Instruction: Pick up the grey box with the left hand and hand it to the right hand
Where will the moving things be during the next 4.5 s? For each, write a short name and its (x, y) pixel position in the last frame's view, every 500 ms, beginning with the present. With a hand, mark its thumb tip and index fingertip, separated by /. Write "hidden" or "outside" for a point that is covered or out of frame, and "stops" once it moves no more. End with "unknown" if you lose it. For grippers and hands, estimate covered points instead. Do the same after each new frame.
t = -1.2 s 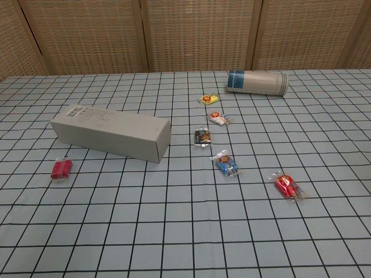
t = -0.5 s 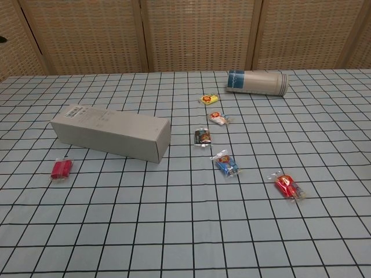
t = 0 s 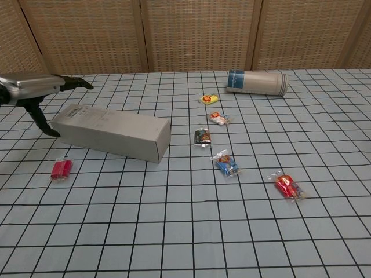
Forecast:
long grey box: (112, 133) (112, 133) (122, 110) (173, 84) (222, 82) (237, 88) (243, 89) (249, 89) (256, 86) (267, 86)
left robot hand: (60, 136)/(93, 88) (85, 145)/(106, 109) (95, 131)/(110, 89) (142, 111)/(153, 63) (186, 109)/(197, 60) (201, 115)/(209, 65) (205, 116)/(213, 66) (206, 114)/(215, 61) (179, 98)/(192, 35) (96, 68)/(107, 0)
right robot hand: outside outside outside outside (338, 102)/(287, 24) (286, 109)/(247, 47) (278, 109)/(251, 54) (276, 109)/(258, 59) (283, 105)/(265, 56) (293, 106)/(273, 57)

